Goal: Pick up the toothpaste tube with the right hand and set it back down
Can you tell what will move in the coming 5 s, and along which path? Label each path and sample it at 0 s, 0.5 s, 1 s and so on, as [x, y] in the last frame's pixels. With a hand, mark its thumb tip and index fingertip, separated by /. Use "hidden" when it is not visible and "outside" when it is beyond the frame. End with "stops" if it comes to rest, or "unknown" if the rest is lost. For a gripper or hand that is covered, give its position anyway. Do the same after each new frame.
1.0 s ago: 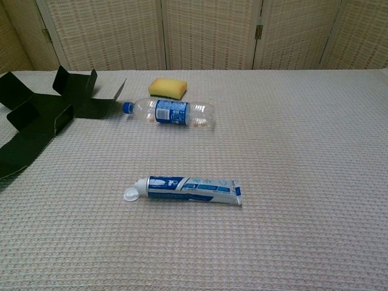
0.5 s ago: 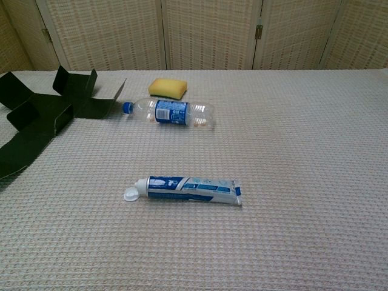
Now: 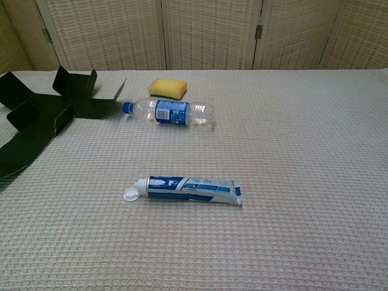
blue and white toothpaste tube: [186, 190] [186, 190] [186, 190] [186, 190] [181, 185] [181, 182] [179, 185] [181, 164] [173, 130] [162, 126] [151, 140]
right robot hand: outside [275, 171]/[226, 114] [241, 182]/[197, 129] [201, 195]/[164, 146] [189, 193]/[156, 149] [187, 193]/[167, 169] [181, 192]/[170, 175] [179, 172]/[170, 151] [174, 139]/[172, 115] [163, 137]/[162, 112] [152, 151]/[150, 124]
left robot hand: outside outside outside outside outside outside outside outside [12, 122]/[42, 35] [66, 121]/[100, 27] [96, 119]/[129, 23]

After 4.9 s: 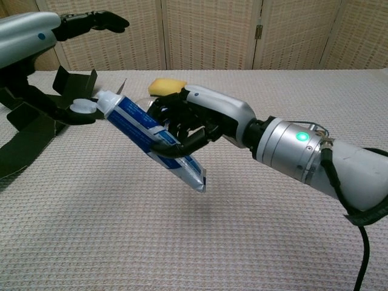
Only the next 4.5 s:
blue and white toothpaste tube: [150, 138] [152, 149] [152, 141] [119, 135] [110, 137] [109, 139] [117, 142] [176, 166] [187, 171] [193, 174]
right robot hand: [151, 149]/[150, 122] [155, 161]/[152, 132] [153, 153]/[154, 124] [122, 150]/[124, 118] [110, 149]/[113, 119] [107, 150]/[112, 120] [116, 155]/[118, 123] [175, 174]/[166, 150] [231, 124]/[214, 108] [264, 93]/[242, 84]
left robot hand: [95, 121]/[129, 24] [101, 115]/[132, 18] [94, 93]/[119, 9] [99, 2]/[148, 16] [123, 29]/[159, 42] [130, 45]/[161, 50] [123, 49]/[153, 48] [72, 19]/[106, 27] [38, 67]/[54, 33] [17, 95]/[22, 36]

